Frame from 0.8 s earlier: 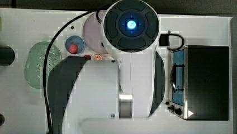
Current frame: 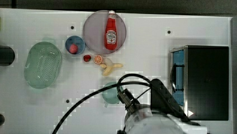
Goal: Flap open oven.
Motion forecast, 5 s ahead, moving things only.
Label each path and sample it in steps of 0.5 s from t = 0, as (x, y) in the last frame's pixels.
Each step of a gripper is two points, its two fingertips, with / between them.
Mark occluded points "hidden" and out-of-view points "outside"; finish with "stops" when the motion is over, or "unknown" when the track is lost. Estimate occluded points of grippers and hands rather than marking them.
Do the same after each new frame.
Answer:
blue oven door with black handle: (178, 77) (178, 77) (178, 77) (178, 77) (178, 77) (178, 77) (178, 77) (178, 77) (174, 77) (163, 77) (159, 76)
gripper: (142, 117)/(128, 97) (140, 106)/(135, 98) (163, 106)/(156, 100) (192, 93)/(185, 90) (195, 81)/(188, 80) (190, 77)/(183, 77) (183, 79)/(177, 79) (185, 78)/(179, 78) (171, 77)/(165, 78) (151, 77)/(146, 78) (145, 79)/(141, 80)

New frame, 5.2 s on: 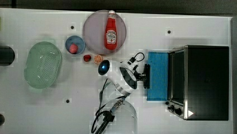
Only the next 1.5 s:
gripper: (145, 79)/(141, 79) (137, 70)/(132, 68) (136, 64)/(130, 59) (147, 76)/(140, 69)

